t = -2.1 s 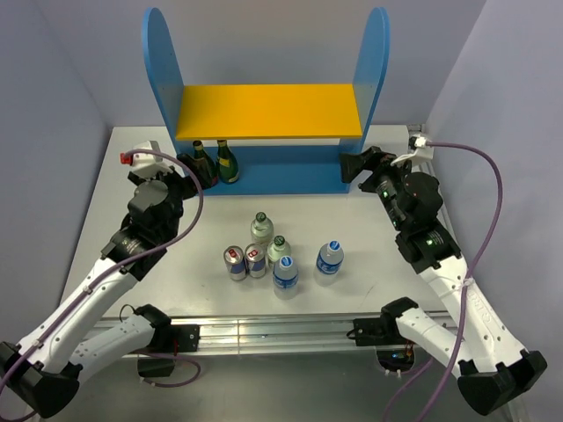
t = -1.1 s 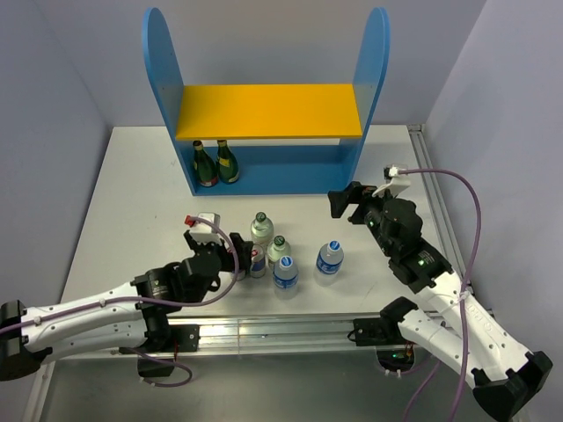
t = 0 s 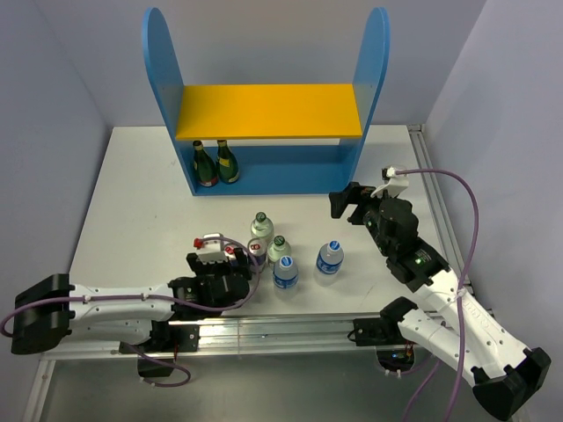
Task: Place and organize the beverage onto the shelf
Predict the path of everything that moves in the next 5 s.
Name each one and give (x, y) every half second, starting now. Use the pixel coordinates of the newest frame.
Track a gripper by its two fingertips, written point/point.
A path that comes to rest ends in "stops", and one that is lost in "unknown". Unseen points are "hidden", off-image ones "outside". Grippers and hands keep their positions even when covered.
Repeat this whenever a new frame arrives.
blue and silver energy drink can: (235, 263) (234, 258) hidden hidden (203, 91) hidden hidden (197, 96) stops
robot's left gripper: (214, 258)/(245, 255) (220, 246)/(242, 243) (222, 196)/(242, 195) (192, 60)/(214, 58) (191, 83)/(211, 81) (182, 96)/(216, 95) (196, 148)/(235, 148) (228, 247)/(261, 253) (236, 257)/(267, 262) (234, 238)/(264, 240) (234, 237)/(252, 239)

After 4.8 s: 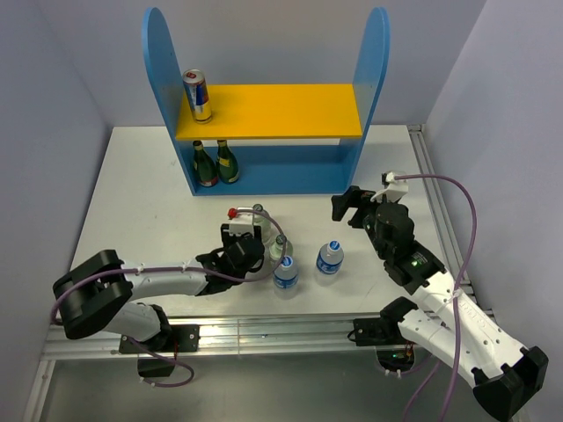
robot's left gripper: (239, 236)/(257, 237) (232, 178)/(254, 179) (214, 84)/(237, 84) (219, 84)/(239, 85) (212, 89)/(232, 89) (209, 94)/(240, 94) (216, 109)/(251, 110) (219, 138)/(256, 140) (213, 153)/(249, 154) (211, 162)/(247, 162) (209, 164)/(244, 163)
robot's right gripper: (333, 197)/(362, 201) (333, 197)/(362, 200) (340, 194)/(368, 198) (344, 194)/(372, 198) (343, 194)/(372, 198) (344, 194)/(372, 199) (352, 197)/(380, 205) (342, 224)/(372, 229) (329, 258)/(359, 259) (319, 274)/(348, 275) (308, 249)/(337, 251)

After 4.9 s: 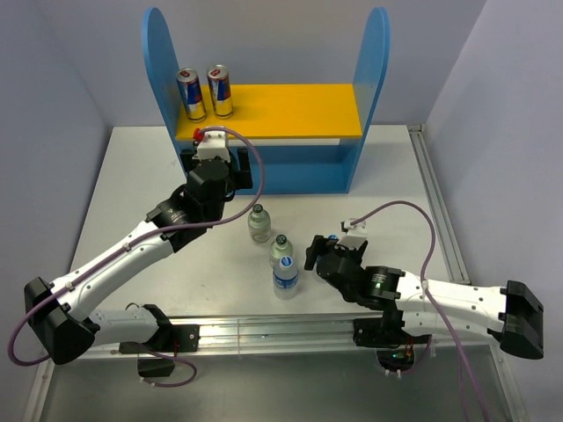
plastic bottle with blue label: (328, 258) (331, 244) (330, 207) (324, 183) hidden hidden hidden hidden (326, 138) stops
blue and yellow shelf: (268, 119) (268, 119) (268, 119) (268, 119) (270, 113) (270, 112) (269, 107) stops
robot's left gripper: (209, 163)/(244, 163) (209, 167)/(244, 167) (212, 175)/(247, 175) stops
robot's right gripper: (308, 249)/(337, 252) (317, 245)/(337, 247) (321, 201)/(340, 205) (314, 175)/(332, 178) (320, 159)/(338, 163) (324, 154)/(341, 159) (325, 142)/(342, 148) (319, 129)/(343, 140) (319, 138)/(345, 148) (317, 174)/(345, 183) (292, 267)/(322, 257)

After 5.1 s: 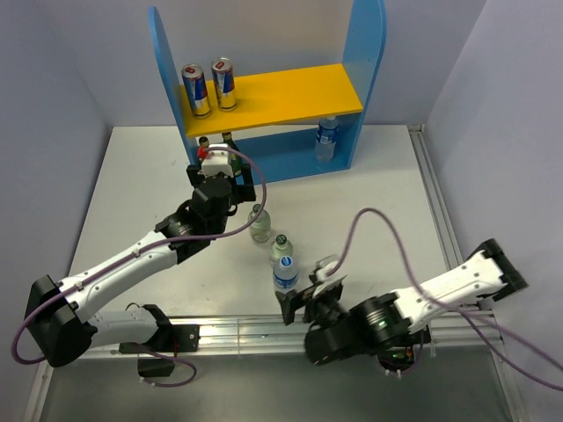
plastic bottle with blue label: (285, 277) (285, 277) (292, 274) (309, 257) (316, 208) (304, 170) (301, 159) hidden hidden (306, 140) (306, 140)
robot's left gripper: (215, 176)/(249, 175) (212, 177)/(246, 176) (212, 180)/(246, 180) (211, 181)/(245, 180) (209, 179)/(243, 177) stops
robot's right gripper: (278, 290)/(309, 275) (277, 288)/(307, 276) (270, 270)/(290, 264) (296, 251)/(318, 248) (303, 200)/(324, 200) (293, 162)/(312, 162) (292, 148)/(310, 149) (294, 139)/(313, 141) (292, 135)/(317, 140) (305, 142)/(333, 148) (289, 218)/(320, 215)

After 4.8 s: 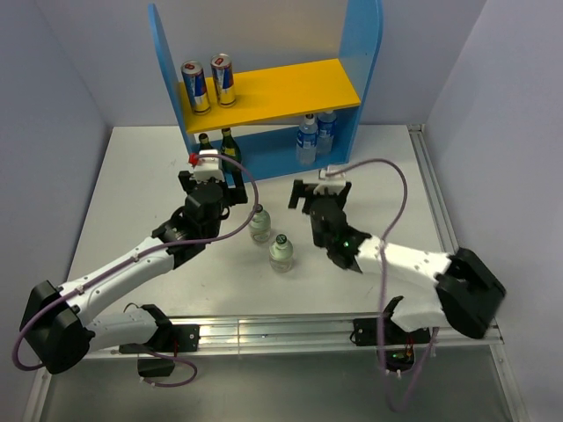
clear glass bottle with green cap: (281, 253) (281, 253) (281, 253) (283, 251) (300, 222) (323, 109) (331, 69) (323, 74) stops
robot's right gripper: (297, 184)/(328, 185) (275, 263)/(304, 253) (267, 268)/(295, 258) (269, 250)/(292, 244) (284, 230)/(308, 226) (310, 98)/(338, 100) (314, 78)/(338, 78) (311, 78)/(334, 77) (302, 96)/(331, 93) (310, 137)/(339, 134) (271, 259)/(293, 242)

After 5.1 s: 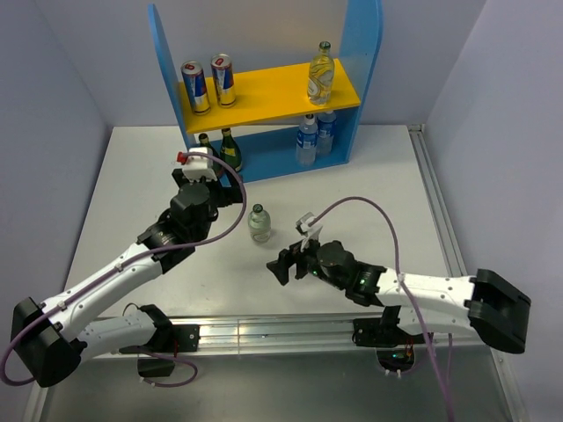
clear glass bottle with green cap: (321, 75) (321, 75) (321, 75) (321, 75) (321, 75) (321, 75) (322, 74) (329, 71) (342, 67) stops
clear glass bottle with green cap: (259, 224) (259, 224) (258, 220) (265, 197) (294, 94) (292, 70) (290, 81) (294, 74) stops
robot's right gripper: (267, 264)/(289, 247) (245, 240)/(270, 227) (240, 225)/(266, 215) (253, 212)/(274, 205) (273, 85)/(302, 82) (273, 81)/(297, 77) (275, 84)/(298, 81) (280, 74)/(304, 72) (281, 74)/(311, 71) (285, 96)/(315, 94) (304, 143)/(335, 146)

